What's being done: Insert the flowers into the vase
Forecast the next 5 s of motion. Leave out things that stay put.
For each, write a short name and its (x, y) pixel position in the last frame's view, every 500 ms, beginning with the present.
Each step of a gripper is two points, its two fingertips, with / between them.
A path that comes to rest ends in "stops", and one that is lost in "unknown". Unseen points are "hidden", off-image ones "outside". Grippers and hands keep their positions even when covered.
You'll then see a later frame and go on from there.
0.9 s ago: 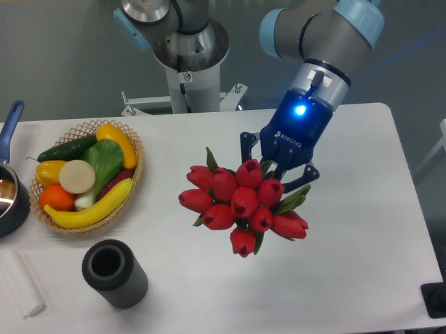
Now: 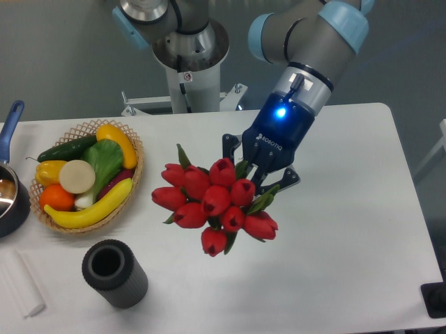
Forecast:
red tulip bouquet: (215, 202) (165, 221) (105, 221) (54, 200) (37, 188) (36, 203) (35, 214) (43, 226) (51, 239) (69, 250) (79, 256)
gripper: (238, 212)/(229, 206) (205, 237)/(197, 230) (147, 244)/(140, 235) (86, 225)/(80, 215) (68, 220)/(64, 210) (64, 233)/(61, 222) (60, 241)/(57, 231) (65, 248)/(62, 238) (72, 258)/(69, 247) (92, 265)/(88, 255) (99, 269)/(95, 258)

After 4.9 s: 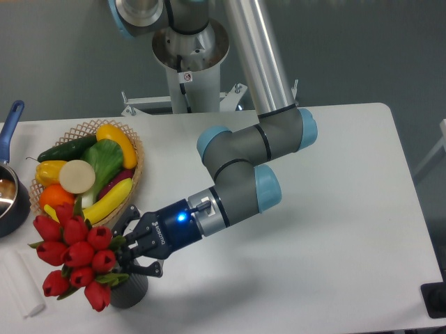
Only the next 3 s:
red tulip bouquet: (79, 256) (80, 257) (82, 259) (95, 262) (82, 257) stops
gripper: (99, 268)/(95, 258) (100, 271)/(96, 259) (104, 274)/(97, 255) (116, 285)/(101, 241) (125, 288)/(108, 245) (142, 279)/(122, 238) (207, 247)/(178, 216)

